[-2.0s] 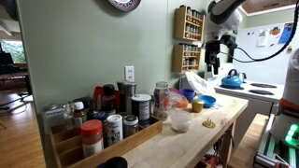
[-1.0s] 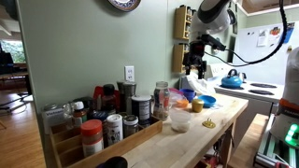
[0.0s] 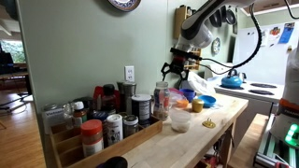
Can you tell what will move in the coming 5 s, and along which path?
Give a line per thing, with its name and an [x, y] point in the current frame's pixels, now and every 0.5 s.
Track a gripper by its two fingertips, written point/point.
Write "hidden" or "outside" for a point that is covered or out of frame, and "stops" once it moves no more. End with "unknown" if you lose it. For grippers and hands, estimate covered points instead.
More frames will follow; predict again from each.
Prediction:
clear jar with blue label: [161, 101] [161, 101] [161, 101] [161, 101] [161, 102] [161, 100] [165, 91] [178, 79] [188, 81] [186, 92] [180, 105]
gripper: [178, 86]/[164, 82] [179, 91]/[164, 87] [175, 91]/[159, 87] [172, 93]/[156, 89] [170, 94]/[154, 91] [168, 94]/[154, 91] [170, 85]/[155, 82] [191, 67]/[174, 64] [202, 68]/[184, 63] [200, 82]/[182, 78] [201, 86]/[183, 82]

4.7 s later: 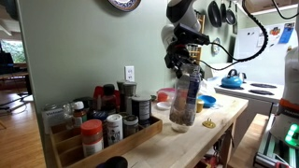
clear jar with blue label: [185, 96] [177, 109] [170, 122] [170, 124] [165, 128] stops
gripper: [199, 82]/[182, 78] [198, 95]/[180, 91] [186, 107]/[165, 104] [186, 109]/[163, 108] [181, 113]/[158, 112] [177, 108]/[152, 105] [175, 91]/[153, 87] [179, 85]/[158, 81] [168, 87]/[150, 83] [160, 95]/[146, 90] [153, 100]/[140, 96]

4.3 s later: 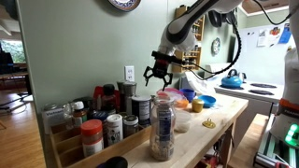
gripper: [162, 91]/[147, 86] [157, 99]/[144, 94] [151, 102]/[138, 97] [156, 104]/[143, 102] [163, 104]/[150, 104] [172, 103]/[157, 106] [181, 102]/[166, 107] [188, 100]/[174, 106] [187, 90]/[171, 95] [188, 90]/[173, 94] [191, 97]/[180, 102]

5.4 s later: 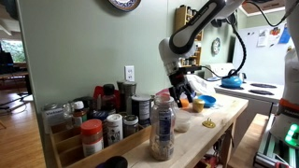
translucent plastic container: [180, 121] [180, 121] [180, 121] [182, 120] [183, 119] [185, 117] [187, 114] [190, 110] [191, 108] stops
gripper: [191, 102]/[181, 107] [191, 107]/[183, 111] [191, 111]/[186, 114] [191, 110]/[185, 114] [190, 114]/[188, 114] [190, 110]/[189, 111] [196, 103]/[195, 104] [196, 98]/[190, 101] [188, 95]/[173, 98] [181, 105]/[165, 106] [184, 110]/[168, 112]

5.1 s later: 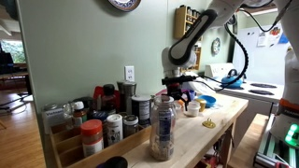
grey ceramic bowl: hidden [175, 114] [179, 116] [183, 119] stops
gripper: [186, 111]/[169, 113] [196, 111]/[180, 117] [203, 114]/[186, 121] [207, 114]/[190, 123] [203, 99]/[187, 105] [206, 96]/[193, 101] [204, 96]/[192, 101] [202, 96]/[192, 100] [204, 98]/[194, 102] [203, 102]/[198, 105] [200, 105]/[199, 106]

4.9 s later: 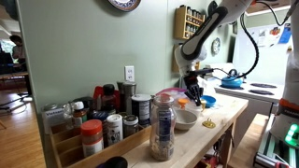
translucent plastic container: [193, 111] [193, 109] [197, 99] [199, 95] [199, 92] [196, 93] [193, 93] [191, 92] stops
gripper: [200, 105]/[199, 106] [199, 104]/[198, 104] [203, 92]/[202, 93] [205, 83]/[205, 83] [204, 84]/[204, 84] [203, 85]/[202, 86] [198, 85]/[198, 86] [195, 83]/[195, 84] [196, 81]/[196, 82] [197, 81]/[197, 82] [199, 78]/[199, 78]

